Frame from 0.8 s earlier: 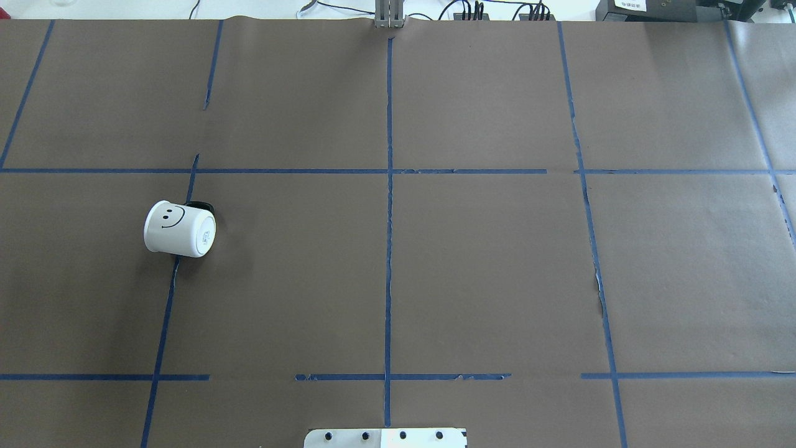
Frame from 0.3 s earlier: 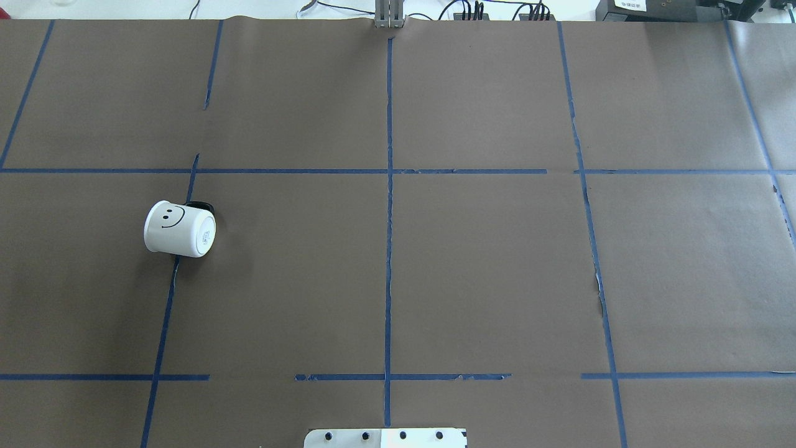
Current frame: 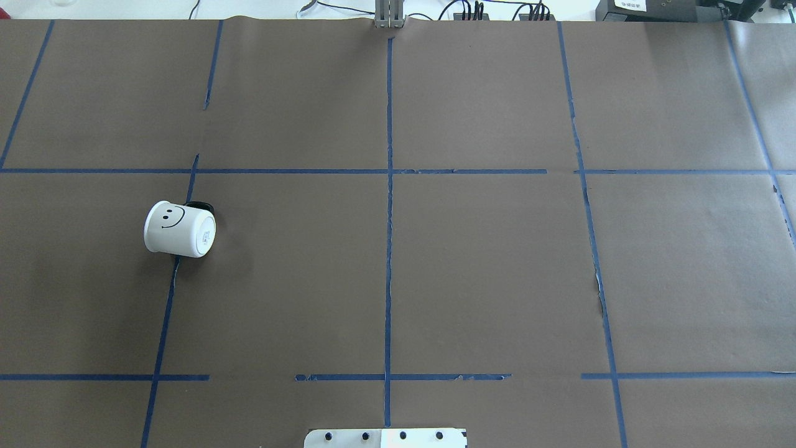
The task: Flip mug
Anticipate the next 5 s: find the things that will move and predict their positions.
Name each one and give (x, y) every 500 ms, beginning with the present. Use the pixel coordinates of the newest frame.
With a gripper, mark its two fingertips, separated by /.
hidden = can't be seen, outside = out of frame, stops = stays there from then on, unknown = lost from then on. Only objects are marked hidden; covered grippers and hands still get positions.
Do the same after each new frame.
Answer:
white smiley mug with black handle: (180, 229) (180, 229) (180, 229) (180, 229) (180, 229) (180, 229) (181, 229) (190, 230) (203, 229) (241, 212) (284, 193)
robot's left gripper: outside outside/(16, 162) (77, 183)/(116, 185) (113, 186)/(149, 181) (135, 201)/(162, 197) (143, 218)/(162, 214) (163, 222)/(180, 218) (188, 224)/(199, 218) (207, 226)/(209, 224) (244, 199)/(245, 198) (291, 186)/(293, 185)

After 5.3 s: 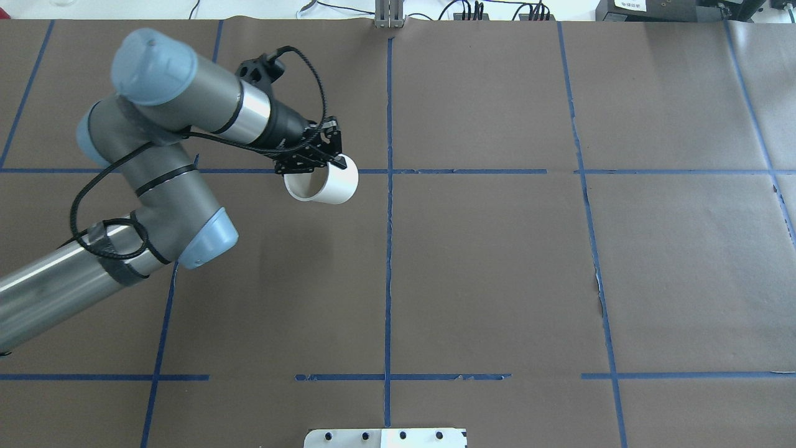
white smiley mug with black handle: (321, 179) (363, 192) (379, 210) (392, 229) stops
robot's left gripper: (338, 168)/(340, 167) (387, 182)/(389, 181) (406, 217)/(409, 217) (404, 226)/(419, 224) (357, 185)/(410, 177) (141, 106)/(196, 116) outside outside outside stops

